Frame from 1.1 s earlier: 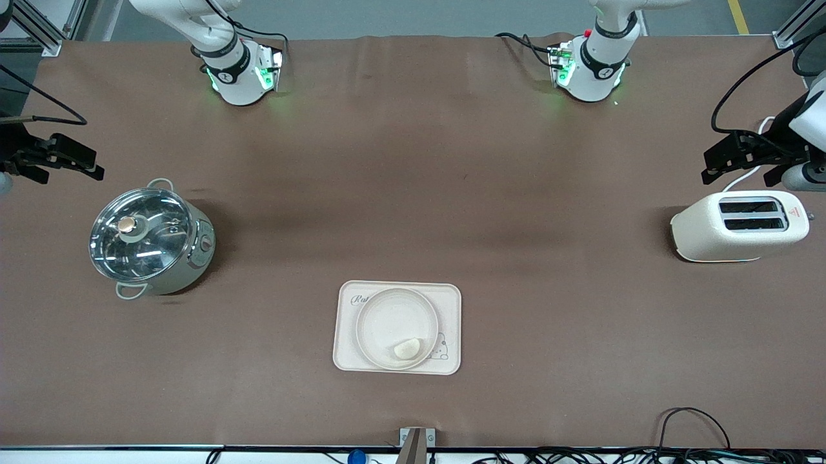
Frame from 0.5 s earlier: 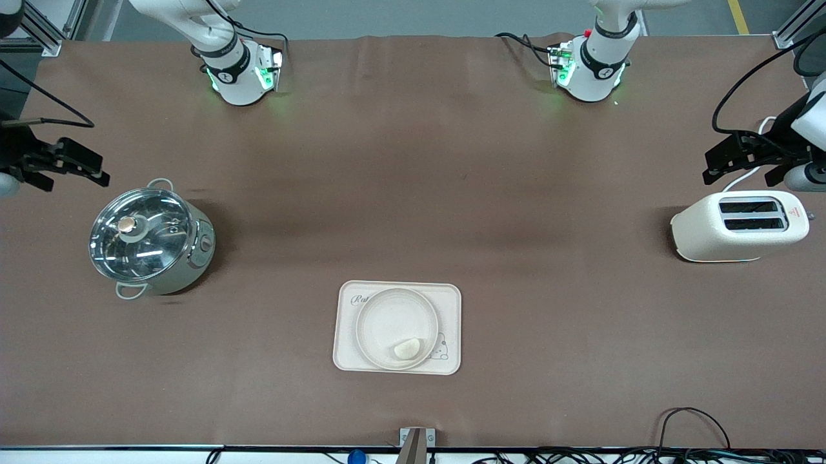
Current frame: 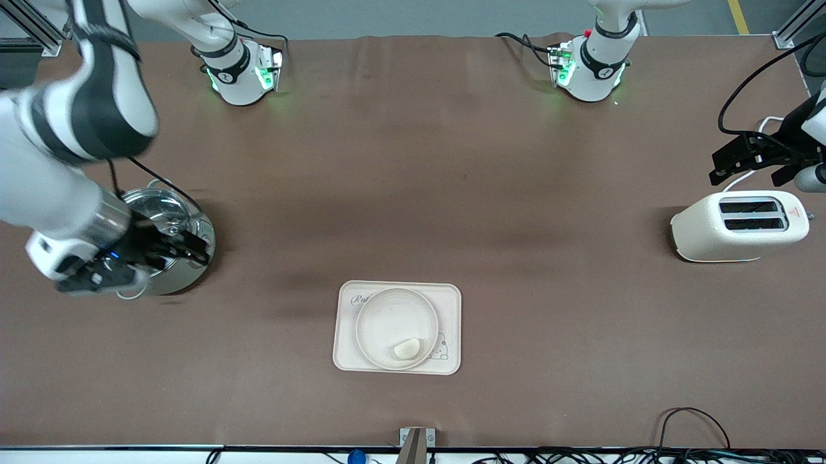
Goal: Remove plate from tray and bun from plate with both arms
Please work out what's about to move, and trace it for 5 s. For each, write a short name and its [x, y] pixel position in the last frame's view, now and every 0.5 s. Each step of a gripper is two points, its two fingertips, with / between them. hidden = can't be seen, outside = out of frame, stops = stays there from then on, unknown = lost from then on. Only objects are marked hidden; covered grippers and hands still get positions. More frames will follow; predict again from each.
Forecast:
round white plate: [398, 329] [398, 329] [398, 329] [398, 329] [398, 328] [398, 327] [398, 321] [396, 282] [405, 249] [410, 240] [411, 238]
small white bun: [407, 348] [407, 348] [407, 348] [407, 348] [407, 348] [408, 347] [412, 341] [411, 301] [420, 266] [424, 254] [425, 250]
robot's right gripper: [165, 265]/[205, 260] [271, 325]/[296, 323] [331, 330]/[352, 330] [348, 325]/[365, 326] [358, 322]/[365, 323] [361, 324]/[363, 324] [361, 322]/[363, 322] [358, 285]/[360, 285] [366, 249]/[368, 249] [377, 238]/[379, 238] [370, 237]/[381, 235]

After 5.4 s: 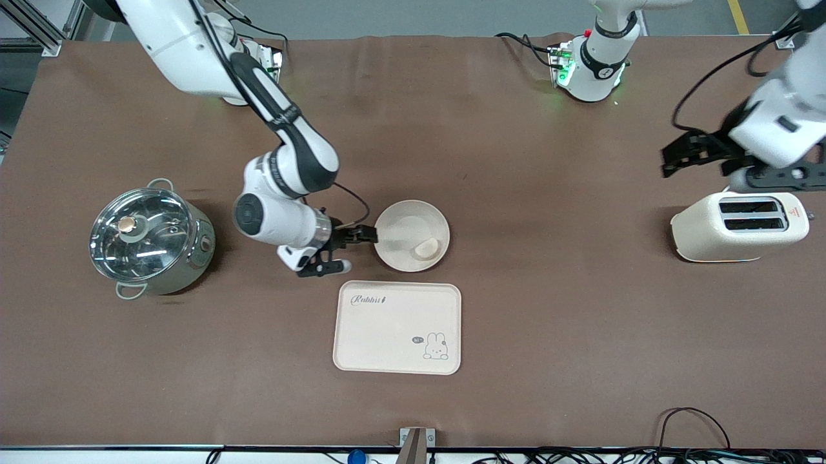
small white bun: [426, 247] [426, 247] hidden hidden hidden hidden hidden [624, 287] stops
robot's left gripper: [665, 173]/[720, 172] [489, 221]/[534, 216] [409, 246]/[444, 239] [408, 252]/[441, 244] [411, 253]/[434, 247] [424, 252]/[429, 251] [528, 274]/[533, 274] [631, 283]/[635, 283] [603, 280]/[626, 284] [608, 288]/[646, 295] [636, 274]/[686, 283]
robot's right gripper: [345, 244]/[375, 239] [229, 244]/[267, 238] [112, 222]/[159, 220] [53, 189]/[104, 186] [38, 175]/[90, 172] [36, 175]/[89, 172] [39, 176]/[91, 172] [43, 175]/[95, 171] [39, 168]/[92, 165] [32, 164]/[86, 161] [30, 164]/[85, 161]

